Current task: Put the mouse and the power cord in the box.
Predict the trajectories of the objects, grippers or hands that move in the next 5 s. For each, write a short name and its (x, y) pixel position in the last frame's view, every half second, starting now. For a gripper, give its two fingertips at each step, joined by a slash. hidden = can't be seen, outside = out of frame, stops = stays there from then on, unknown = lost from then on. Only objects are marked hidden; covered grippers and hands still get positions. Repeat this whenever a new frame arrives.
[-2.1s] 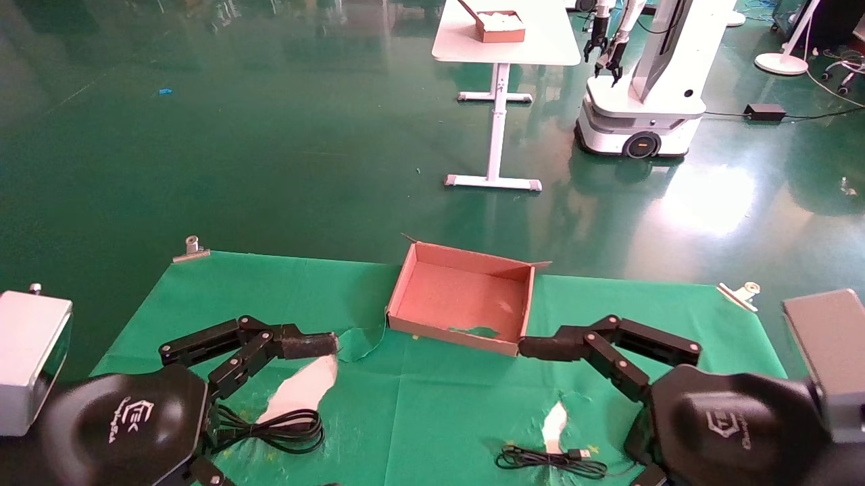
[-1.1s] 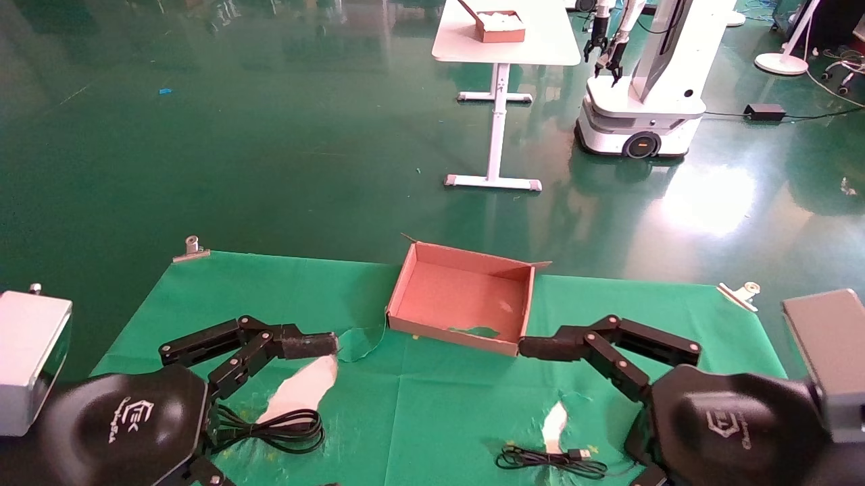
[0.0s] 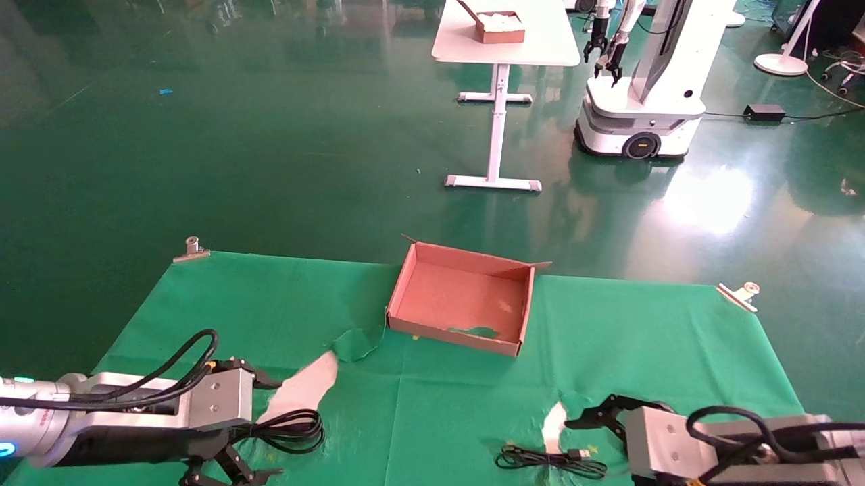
black coiled power cord: (264, 431) (264, 430) (264, 429) (264, 428) (264, 428) (264, 428) (265, 421) (266, 411) (266, 410) (280, 401) (349, 356)
black wired mouse: (647, 439) hidden hidden hidden hidden (647, 439) (647, 439) (647, 439) (647, 439) (648, 434) (653, 410)
robot's left gripper: (277, 470)/(280, 402) (268, 457)/(273, 397) (263, 440)/(268, 386) (261, 436)/(267, 383) (261, 436)/(267, 383) (261, 436)/(267, 383) (263, 432)/(268, 387) (267, 422)/(270, 397) (268, 415)/(269, 405) (297, 390)/(298, 381) (427, 299)/(429, 291)
robot's right gripper: outside/(569, 425) outside/(576, 420) outside/(583, 422) (581, 480)/(578, 414) (554, 468)/(549, 410) (556, 472)/(550, 415) (554, 469)/(549, 418) (550, 460)/(546, 427) (547, 449)/(546, 438) (551, 413)/(551, 408) (618, 320)/(618, 316)

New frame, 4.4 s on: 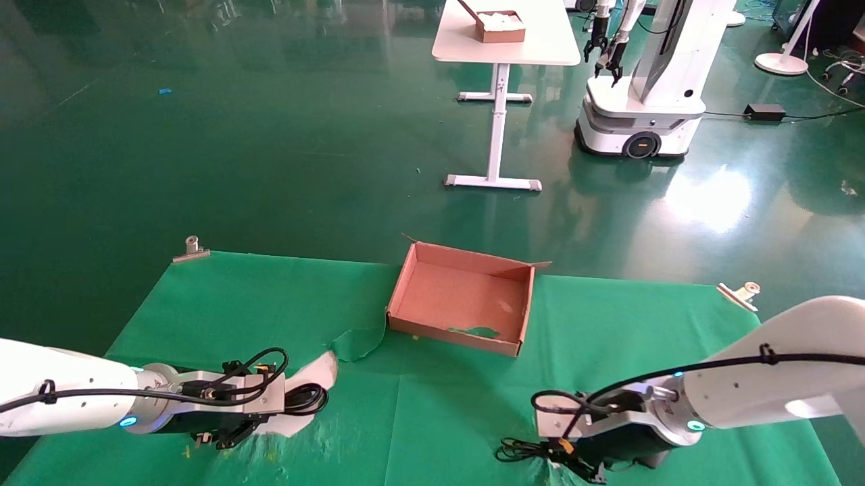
black coiled power cord: (266, 410) (335, 365) (403, 320) (459, 286) (461, 300) (464, 315) stops
black wired mouse: (647, 439) (652, 415) (657, 391) (651, 365) (600, 336) (550, 306) (519, 311) (488, 316) (469, 319) stops
robot's left gripper: (282, 402)/(283, 394) (404, 313)/(405, 304) (458, 291)/(461, 285) (457, 296)/(461, 286) (411, 259)/(415, 237) (301, 212)/(300, 171) (296, 220)/(295, 172) stops
robot's right gripper: (549, 429)/(548, 423) (598, 333)/(599, 328) (670, 309)/(671, 304) (651, 297)/(652, 293) (616, 273)/(617, 268) (533, 231)/(534, 226) (458, 240)/(458, 236) (481, 257)/(482, 253) (481, 260)/(482, 250) (474, 290)/(479, 263) (461, 330)/(478, 285)

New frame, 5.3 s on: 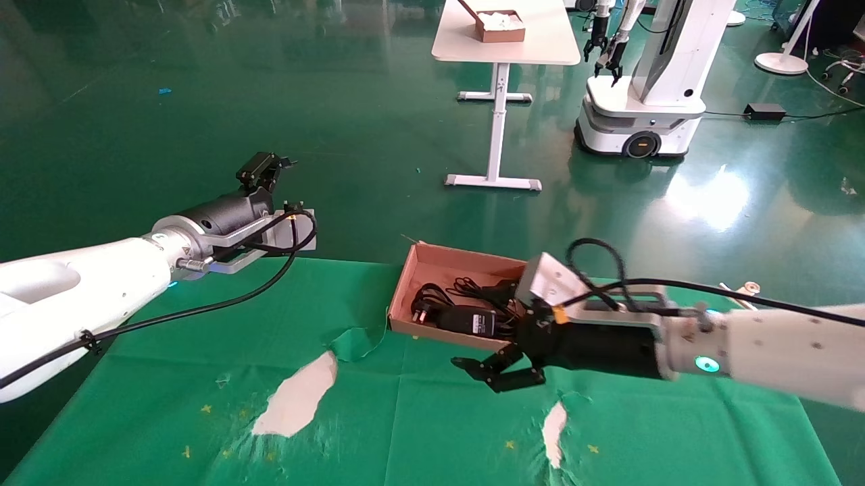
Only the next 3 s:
robot's left gripper: (293, 228)/(291, 179) (299, 289)/(287, 240) (330, 348)/(310, 297) (359, 387)/(338, 326) (344, 451)/(336, 350) outside/(318, 370) outside/(323, 364)
robot's right gripper: (461, 343)/(483, 292) (477, 371)/(499, 304) (518, 446)/(528, 339) (527, 465)/(534, 348) stops

